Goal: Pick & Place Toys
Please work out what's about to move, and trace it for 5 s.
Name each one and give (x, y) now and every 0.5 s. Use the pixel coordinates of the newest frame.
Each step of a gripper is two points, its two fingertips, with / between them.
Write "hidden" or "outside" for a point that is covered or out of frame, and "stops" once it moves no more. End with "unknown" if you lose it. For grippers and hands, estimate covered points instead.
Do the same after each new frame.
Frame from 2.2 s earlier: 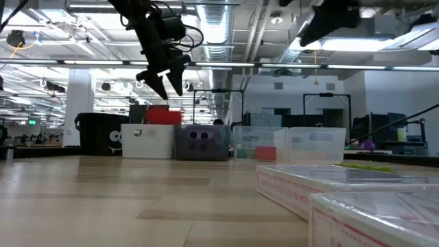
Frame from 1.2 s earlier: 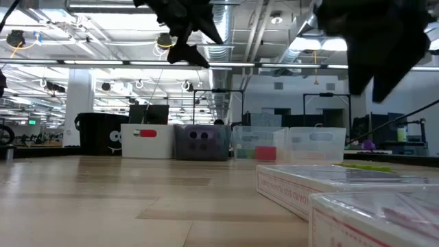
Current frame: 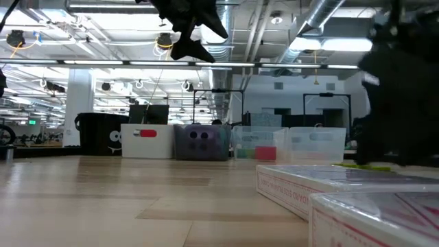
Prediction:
lime green toy brick: (361, 169) (361, 169) (361, 169) (367, 152) (351, 80) hidden hidden hidden hidden hidden (252, 1)
robot's left gripper: (214, 59)/(226, 36) (213, 59)/(226, 34) (213, 57)/(227, 32) (213, 57)/(227, 32) (216, 55)/(228, 31) (216, 50)/(233, 22) (239, 11)/outside (242, 7)/outside (243, 8)/outside outside outside
robot's right gripper: (362, 162)/(401, 164) (363, 185)/(401, 179) (351, 195)/(386, 191) (376, 187)/(391, 186) (354, 79)/(365, 82) outside/(312, 3) outside/(278, 10) outside outside outside outside

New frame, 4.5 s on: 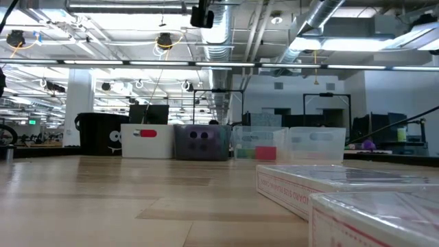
lime green toy brick: hidden (252, 1) (246, 24) (248, 73) (248, 120) (244, 156) stops
robot's left gripper: outside outside (244, 21)/(246, 17) (250, 68)/(252, 66) (247, 97)/(252, 92) (267, 67)/(272, 47) outside outside (263, 2)/outside stops
robot's right gripper: outside outside outside outside outside outside outside (387, 30)/(424, 40) (331, 62)/outside (431, 93)/outside (414, 145)/outside

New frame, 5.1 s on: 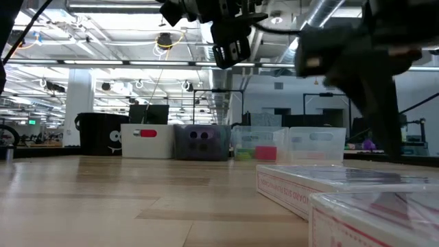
robot's left gripper: (262, 3)/outside (254, 12)/outside (255, 11)/outside (255, 11)/outside (255, 11)/outside (255, 11)/outside (255, 11)/outside outside outside outside outside
robot's right gripper: (406, 158)/outside (422, 184)/outside outside outside outside outside outside outside outside outside outside/(421, 122)

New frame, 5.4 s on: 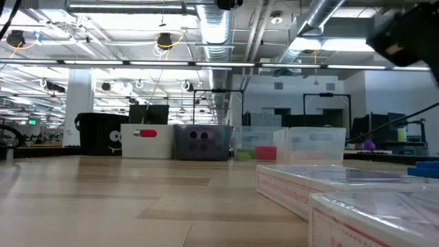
blue toy brick: (427, 172) (427, 172) (427, 172) (427, 172) (427, 172) (427, 172) (427, 172) (420, 117) (413, 63) (301, 66) (272, 77)
robot's right gripper: outside outside outside outside outside outside/(414, 107) outside outside outside (284, 58)/(286, 72) (261, 68)/(266, 74)

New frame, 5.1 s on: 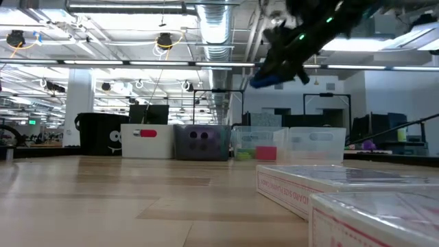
blue toy brick: (266, 80) (248, 149) stops
robot's left gripper: outside outside outside outside outside (230, 37)/(184, 6) (274, 20)/outside (221, 22)/(210, 2) outside outside outside
robot's right gripper: (256, 78)/(261, 83) (236, 87)/(248, 98) (243, 19)/(256, 38) outside/(269, 12) (252, 1)/(277, 40) (274, 15)/(303, 50) outside/(356, 28) (310, 10)/(395, 48) (350, 61)/outside (319, 84)/(413, 93) (252, 90)/(338, 104)

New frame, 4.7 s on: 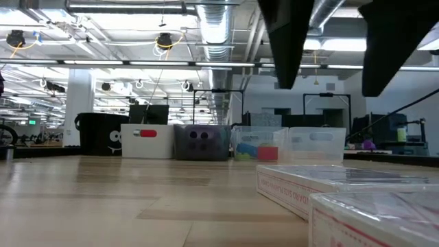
playing card box: (340, 189) (340, 189) (347, 189) (344, 191) (329, 194) (318, 196) (318, 196) (318, 196) (316, 197) (314, 199) (327, 197)
robot's right gripper: (290, 89)/(370, 98) (256, 101)/(360, 112) (289, 185)/(418, 182) (287, 211)/(426, 207) (286, 199)/(397, 202) (282, 60)/(283, 60) (253, 67)/(299, 73) (239, 106)/(319, 110) (237, 141)/(315, 142) (222, 177)/(317, 177) (232, 175)/(323, 172)

